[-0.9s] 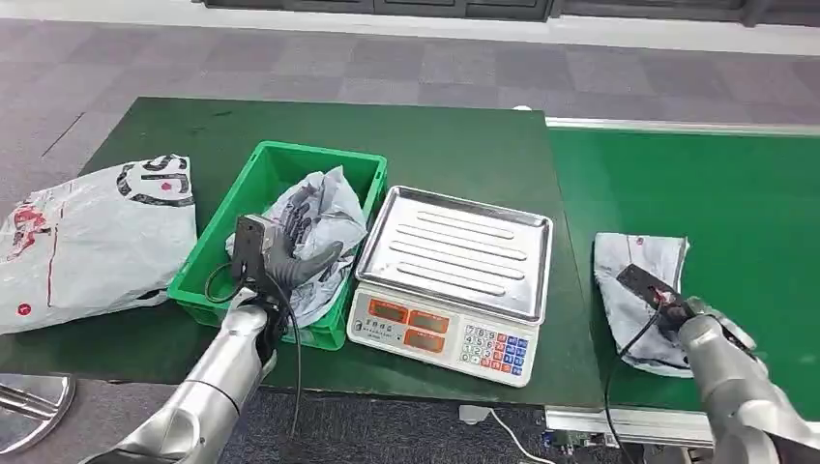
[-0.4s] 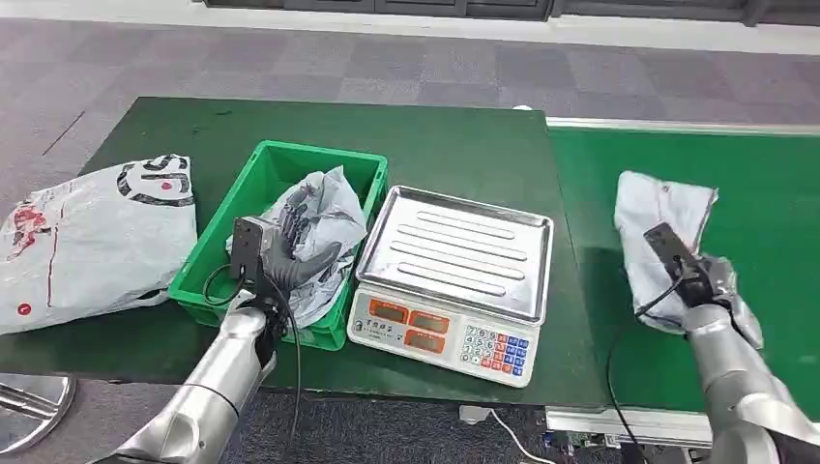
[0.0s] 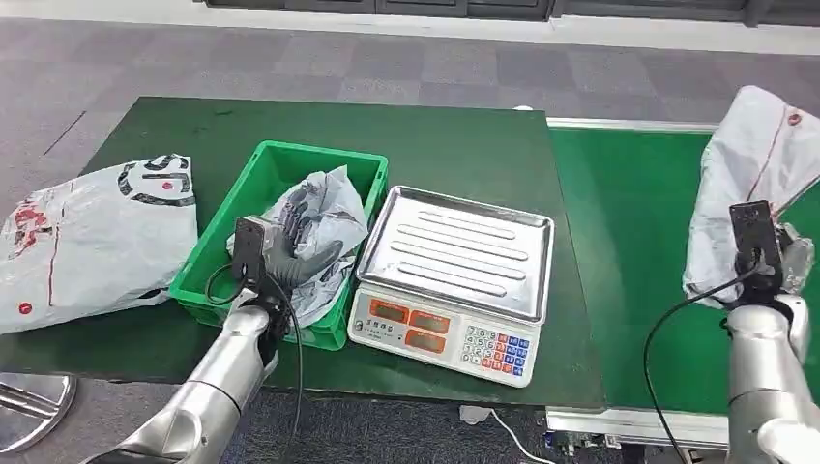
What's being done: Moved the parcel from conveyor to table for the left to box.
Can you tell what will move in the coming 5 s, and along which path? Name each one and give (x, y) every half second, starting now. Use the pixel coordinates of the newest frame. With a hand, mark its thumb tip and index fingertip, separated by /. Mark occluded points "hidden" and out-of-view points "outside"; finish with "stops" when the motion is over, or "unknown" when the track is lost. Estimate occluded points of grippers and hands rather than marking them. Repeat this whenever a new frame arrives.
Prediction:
grey plastic parcel with red print: (755, 199) (775, 167) (554, 238) (466, 270) (469, 272) (470, 273) (466, 270) (455, 271) (392, 238) (344, 213) (327, 209)
left robot hand: (340, 244)/(305, 190) (325, 219)/(274, 165) (317, 212)/(260, 158) (312, 210)/(251, 157) (312, 209)/(250, 152) (377, 240)/(333, 156) (423, 300)/(406, 225) (429, 309)/(416, 259) (376, 266)/(356, 236) (339, 241)/(315, 216) (327, 238)/(299, 212)
right robot hand: (758, 231)/(784, 218) (784, 220)/(812, 200) (572, 251)/(593, 232) (485, 264)/(500, 215) (525, 235)/(562, 158) (603, 232)/(664, 154) (617, 256)/(679, 177) (621, 266)/(682, 189) (619, 266)/(679, 192) (617, 264)/(676, 192) (614, 262)/(673, 192)

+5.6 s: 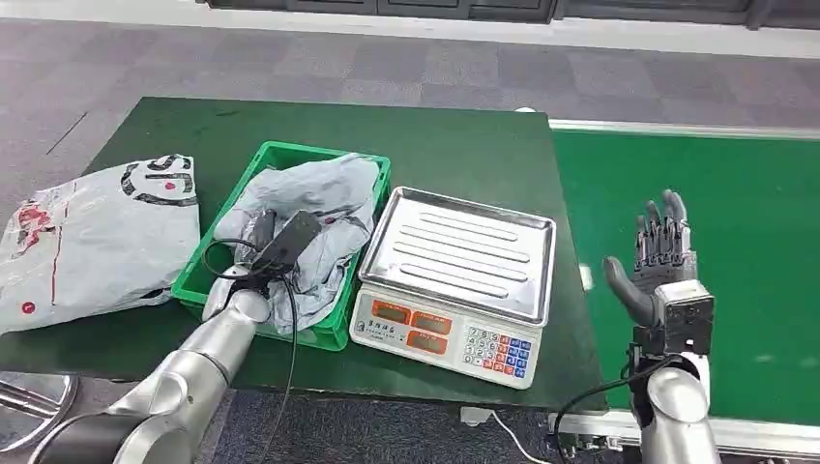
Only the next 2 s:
left robot hand: (313, 233)/(279, 208) (259, 191)/(183, 155) (265, 199)/(259, 118) (327, 228)/(318, 147) (389, 258)/(377, 176)
right robot hand: (610, 260)/(670, 192) (606, 250)/(664, 188) (602, 240)/(656, 187) (605, 249)/(661, 207) (609, 259)/(666, 227)

